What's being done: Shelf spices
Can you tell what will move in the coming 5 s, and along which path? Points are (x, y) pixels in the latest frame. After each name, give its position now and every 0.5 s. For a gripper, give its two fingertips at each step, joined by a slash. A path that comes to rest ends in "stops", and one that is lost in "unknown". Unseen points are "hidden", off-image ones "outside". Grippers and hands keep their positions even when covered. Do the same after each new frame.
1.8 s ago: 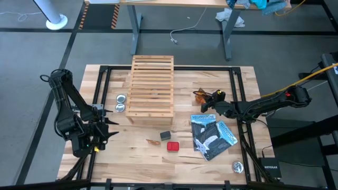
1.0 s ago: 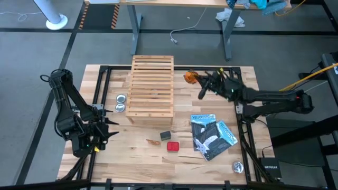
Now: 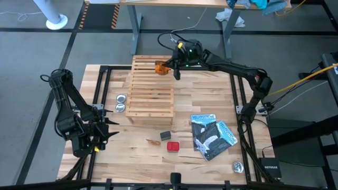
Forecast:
robot's right gripper: (162, 65)/(162, 64) (162, 65)/(162, 65) (163, 67)/(163, 66) (163, 69)/(163, 64) (162, 71)/(163, 63) (162, 73)/(163, 64) (161, 75)/(162, 66) (161, 74)/(162, 65) stops

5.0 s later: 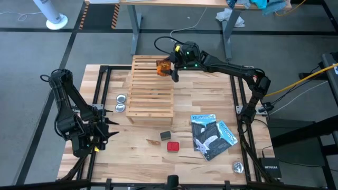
robot's right gripper: (161, 71)/(161, 62) (162, 73)/(163, 64) (162, 70)/(163, 64) (163, 66)/(163, 65) (161, 62)/(161, 62) (163, 63)/(163, 63) (164, 63)/(164, 62) (164, 63)/(164, 62) (164, 64)/(164, 64) stops

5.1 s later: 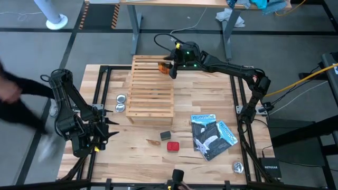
robot's right gripper: (162, 65)/(164, 59) (161, 61)/(163, 56) (160, 57)/(163, 52) (160, 52)/(163, 46) (153, 89)/(154, 82) (156, 120)/(158, 113) (151, 137)/(153, 130) (152, 143)/(154, 137) (154, 146)/(156, 140) (154, 143)/(156, 137) (155, 138)/(155, 138)

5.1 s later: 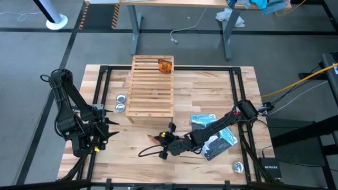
orange spice packet: (154, 139) (154, 116) (156, 92) (162, 74) (161, 77) stops
robot's right gripper: (155, 137)/(155, 137) (154, 124)/(154, 123) (158, 86)/(158, 86) (163, 70)/(163, 70) (161, 74)/(161, 74) (161, 73)/(162, 72) (161, 74)/(161, 73) (160, 75)/(161, 74) (159, 76)/(162, 71) (157, 73)/(160, 67) (167, 86)/(169, 78)

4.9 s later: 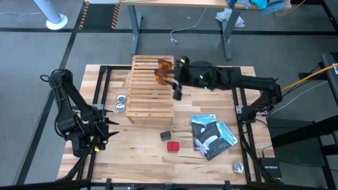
robot's left gripper: (119, 125)/(119, 132) (119, 125)/(119, 132) (120, 124)/(120, 131) (121, 116)/(122, 123) (126, 144)/(122, 151) (135, 136)/(131, 143) (127, 129)/(122, 135) (125, 129)/(120, 135) stops
robot's right gripper: (162, 80)/(164, 72) (176, 115)/(176, 106) (185, 140)/(183, 131) (191, 137)/(191, 128) (192, 136)/(192, 127) (193, 135)/(193, 126) (189, 132)/(191, 124) (179, 137)/(180, 130) (176, 136)/(177, 130) (171, 135)/(171, 128) (171, 136)/(171, 129)

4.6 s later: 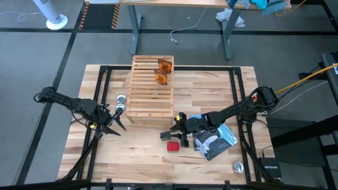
robot's right gripper: (171, 136)/(171, 130) (171, 135)/(171, 129) (169, 135)/(169, 129) (169, 137)/(169, 131) (169, 137)/(168, 131) (168, 138)/(168, 131) (167, 137)/(168, 131) (166, 139)/(166, 133) (165, 138)/(165, 132) (164, 137)/(164, 133) (162, 138)/(162, 134)

